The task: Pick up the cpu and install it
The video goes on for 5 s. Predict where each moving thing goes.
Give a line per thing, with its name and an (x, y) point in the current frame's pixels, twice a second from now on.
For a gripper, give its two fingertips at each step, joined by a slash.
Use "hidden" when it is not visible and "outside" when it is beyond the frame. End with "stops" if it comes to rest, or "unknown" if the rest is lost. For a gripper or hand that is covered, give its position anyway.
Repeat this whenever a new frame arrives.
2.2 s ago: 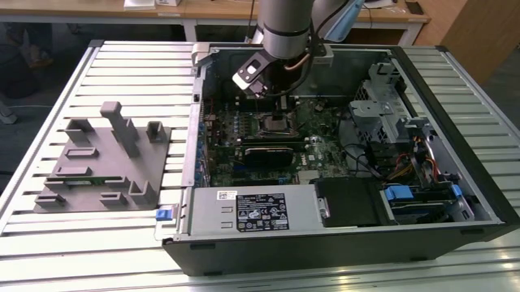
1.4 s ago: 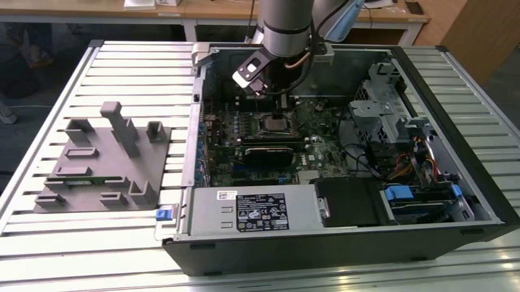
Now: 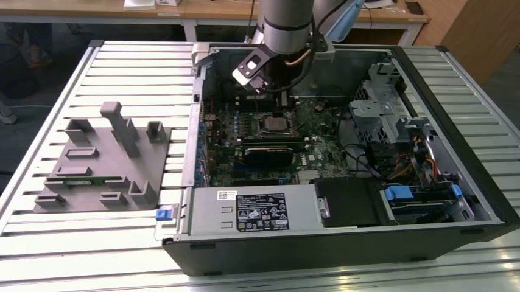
gripper: (277, 120)/(277, 120) (278, 119)/(278, 119) (278, 117)/(278, 117) (278, 116)/(278, 116) (278, 114)/(278, 113) (279, 109)/(279, 109) (279, 108)/(279, 108) (280, 111)/(280, 110) (282, 111)/(282, 110) (284, 110)/(284, 110) (285, 107)/(285, 107)

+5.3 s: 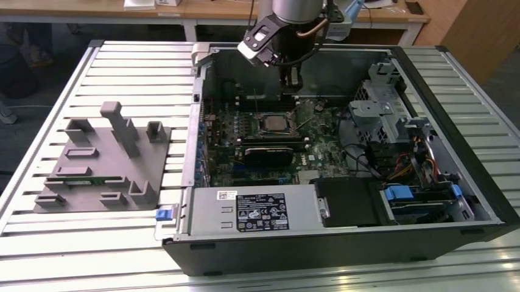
gripper: (285, 106)/(285, 105) (286, 105)/(286, 105) (289, 105)/(289, 105) (290, 105)/(290, 105) (294, 105)/(294, 104) (297, 105)/(297, 104) (299, 105)/(299, 105) (302, 105)/(302, 105) (305, 105)/(305, 105) (309, 105)/(309, 105) (312, 105)/(312, 105)

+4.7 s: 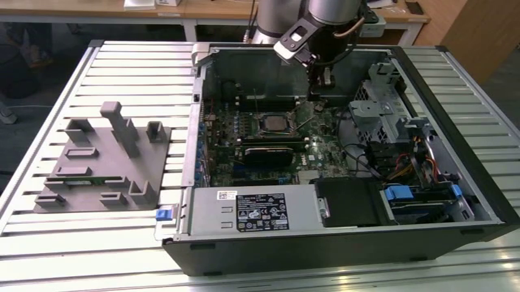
gripper: (311, 105)/(311, 105) (313, 105)/(313, 105) (316, 107)/(316, 107) (318, 108)/(318, 108) (319, 109)/(319, 109) (321, 110)/(320, 110) (321, 111)/(321, 111) (320, 113)/(320, 113) (319, 115)/(319, 115) stops

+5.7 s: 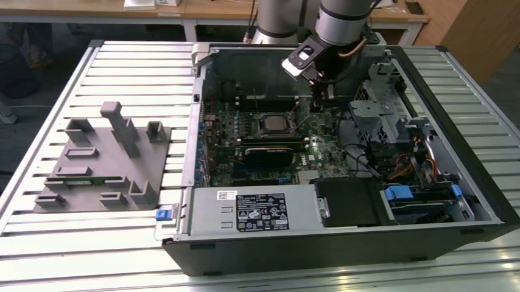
metal CPU socket cover: (301, 112) (299, 112) (298, 112) (297, 111) (296, 111) (294, 111) (293, 111) (290, 111) (287, 113) (283, 116) (279, 119)
gripper: (313, 115)/(313, 115) (313, 115)/(313, 115) (313, 115)/(313, 115) (311, 115)/(311, 115) (309, 115)/(309, 115) (306, 115)/(306, 115) (304, 115)/(304, 115) (301, 116)/(301, 116) (299, 116)/(299, 116) (297, 117)/(297, 117) (295, 118)/(295, 118)

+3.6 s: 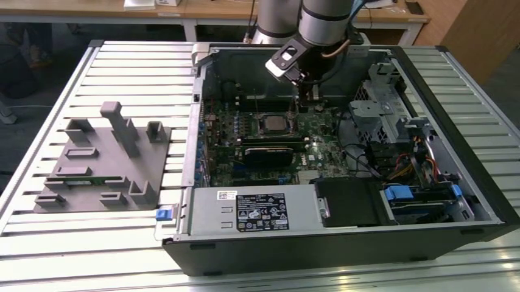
metal CPU socket cover: (290, 111) (286, 114) (282, 117) (279, 120) stops
gripper: (301, 116)/(301, 116) (299, 116)/(298, 116) (296, 117)/(296, 117) (294, 118)/(294, 118) (292, 119)/(292, 119) (289, 119)/(289, 119) (288, 120)/(288, 120) (287, 121)/(287, 121) (286, 123)/(286, 123) stops

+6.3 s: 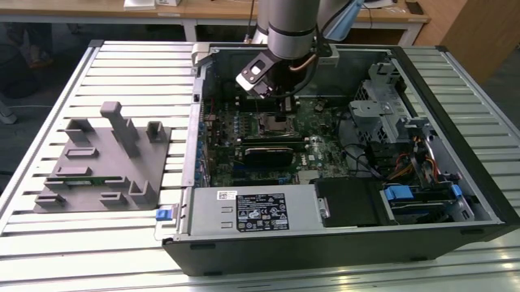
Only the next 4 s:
gripper: (280, 125)/(280, 124) (276, 126)/(276, 125) (272, 126)/(272, 126) (270, 127)/(270, 126) stops

